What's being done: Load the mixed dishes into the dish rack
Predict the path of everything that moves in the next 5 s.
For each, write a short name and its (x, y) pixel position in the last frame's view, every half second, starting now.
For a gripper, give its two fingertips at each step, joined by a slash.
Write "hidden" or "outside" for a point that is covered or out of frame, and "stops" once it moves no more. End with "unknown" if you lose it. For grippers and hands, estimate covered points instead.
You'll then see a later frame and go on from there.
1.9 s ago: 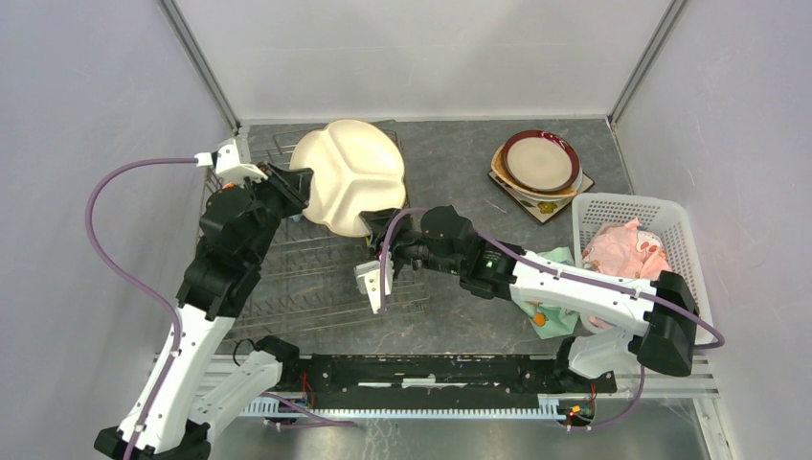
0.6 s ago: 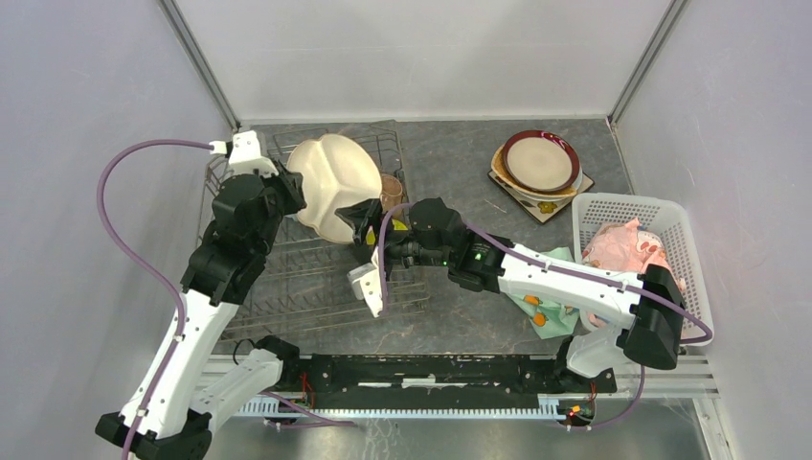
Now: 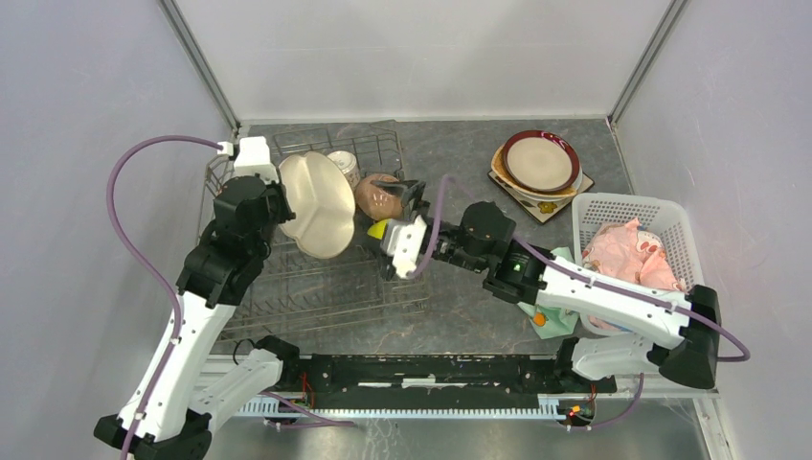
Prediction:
cream divided plate: (316, 205) (302, 207) (298, 211) (294, 216) (288, 224) (295, 216) (303, 211) (308, 229) (313, 250) (319, 250) (324, 227)
robot's left gripper: (274, 186)/(281, 186) (259, 187)/(266, 186) (260, 194)/(267, 195) (255, 183)/(261, 184) (250, 194)/(257, 195) (261, 180)/(268, 181) (270, 176)/(277, 177) (280, 201)/(287, 202) (280, 218)/(286, 218) (288, 220)/(294, 220) (292, 192)/(298, 192)
robot's right gripper: (358, 231)/(371, 182) (402, 204)/(440, 174) (464, 192)/(506, 180) (476, 206)/(517, 198) (474, 214)/(514, 206) (474, 215)/(513, 206) (473, 217)/(513, 208) stops

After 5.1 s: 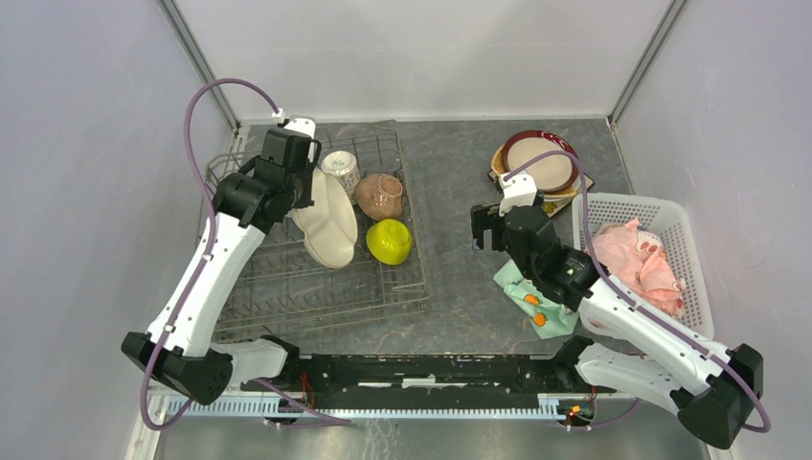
cream divided plate: (325, 220) (325, 220) (330, 220) (333, 223) (334, 234) stops
robot's left gripper: (294, 190)/(300, 190) (295, 189)/(301, 190) (303, 188)/(309, 189) (305, 188)/(311, 189) (320, 187)/(332, 190) (322, 183)/(340, 186) (311, 181)/(350, 187) (298, 171)/(339, 175) (288, 191)/(328, 195) stops
robot's right gripper: (474, 222)/(513, 213) (474, 223)/(513, 214) (474, 224)/(513, 214) (475, 226)/(513, 216) (475, 226)/(514, 217) (476, 227)/(514, 217) (478, 226)/(517, 215) (493, 195)/(527, 182) (512, 183)/(532, 174) (505, 159)/(522, 152) (505, 164)/(517, 159)

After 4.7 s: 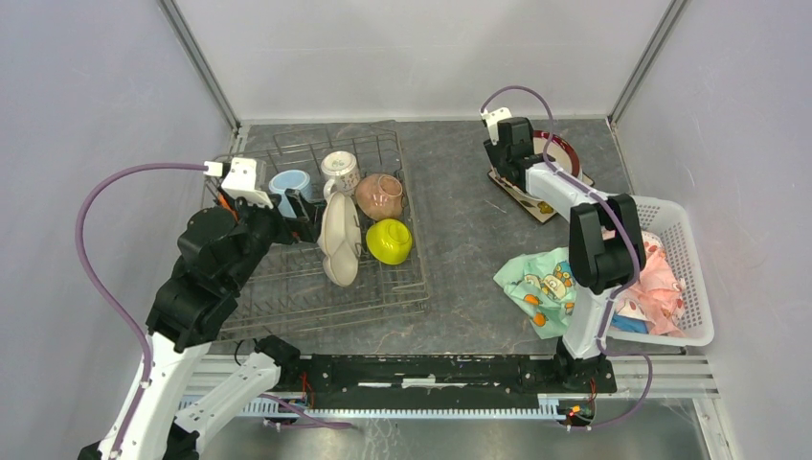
red-rimmed round plate: (544, 161) (547, 160) (538, 160) (533, 162) (532, 163) (535, 165) (535, 162) (533, 156) (495, 135) (436, 136) (390, 157)
robot's left gripper: (284, 194)/(324, 199) (287, 194)/(327, 199) (295, 193)/(335, 197) (298, 193)/(338, 198) (298, 193)/(337, 198) (298, 193)/(337, 198) (298, 193)/(337, 198) (300, 194)/(339, 195) (318, 177)/(354, 173) (339, 138)/(371, 131) (331, 140)/(359, 134)
robot's right gripper: (504, 165)/(518, 159) (508, 164)/(509, 163) (510, 165)/(510, 165) (505, 171)/(505, 171) (502, 179)/(516, 170) (504, 186)/(513, 178) (510, 176)/(510, 176) (514, 169)/(514, 169) (486, 155)/(486, 155) (425, 174)/(425, 174) (380, 200)/(380, 200)

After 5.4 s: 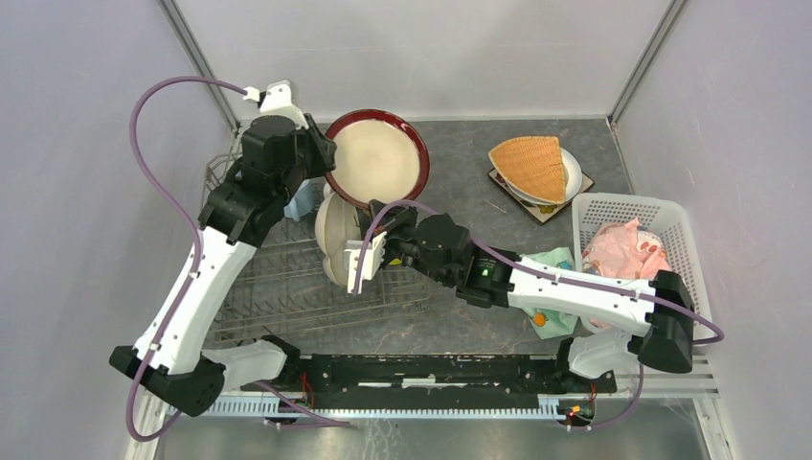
red-rimmed round plate: (377, 159) (362, 160) (353, 160) (347, 161) (336, 160) (303, 149) (278, 160) (271, 187) (275, 212) (284, 230) (290, 235)
robot's left gripper: (329, 146)/(334, 145) (313, 146)/(313, 146) (303, 145)/(303, 145) (303, 149)/(303, 149) (297, 144)/(297, 144) (256, 129)/(256, 129) (230, 147)/(230, 147) (226, 169)/(226, 169) (236, 190)/(236, 190) (248, 204)/(248, 204) (257, 207)/(257, 207)
robot's right gripper: (370, 202)/(370, 202) (361, 207)/(362, 195) (356, 210)/(360, 191) (351, 215)/(357, 188) (357, 225)/(365, 187) (382, 229)/(397, 191) (416, 223)/(444, 187) (424, 226)/(453, 191) (433, 227)/(464, 192) (443, 227)/(474, 194) (452, 221)/(485, 190)

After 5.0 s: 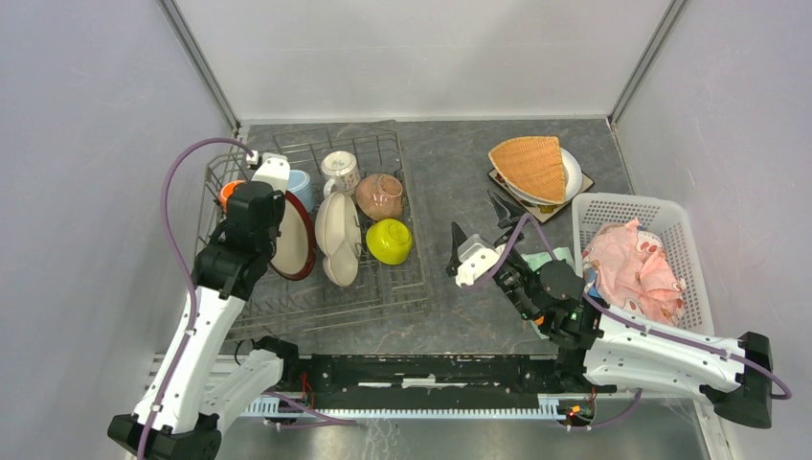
red-rimmed round plate: (291, 235) (298, 239) (299, 230) (299, 229) (299, 229) (299, 229) (299, 229) (297, 234) (297, 236) (305, 238) (307, 240)
robot's left gripper: (257, 207)/(257, 207) (274, 207)/(279, 207) (271, 198)/(290, 197) (255, 194)/(281, 188) (270, 208)/(285, 205) (275, 215)/(287, 213) (267, 216)/(289, 212) (274, 222)/(274, 222) (273, 228)/(273, 228) (291, 228)/(300, 227) (293, 231)/(304, 229)
robot's right gripper: (452, 221)/(485, 190) (457, 218)/(491, 188) (454, 221)/(488, 190) (444, 228)/(475, 196) (447, 227)/(479, 195) (443, 229)/(474, 197) (451, 205)/(488, 178) (455, 204)/(492, 178) (459, 203)/(497, 177) stops

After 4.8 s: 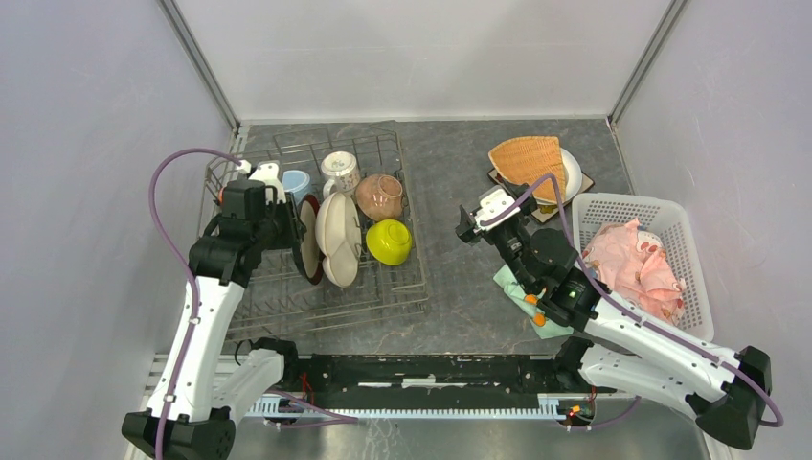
red-rimmed round plate: (307, 239) (308, 241) (304, 231) (300, 229) (299, 229) (298, 232) (297, 235) (298, 243) (299, 251) (302, 253) (306, 255)
robot's left gripper: (294, 229)/(305, 228) (290, 238)/(303, 236) (282, 240)/(304, 236) (268, 224)/(296, 217) (270, 211)/(297, 205) (279, 219)/(279, 219) (275, 232)/(275, 232) (275, 237)/(275, 237) (283, 246)/(283, 246) (300, 251)/(300, 251) (288, 252)/(308, 248)

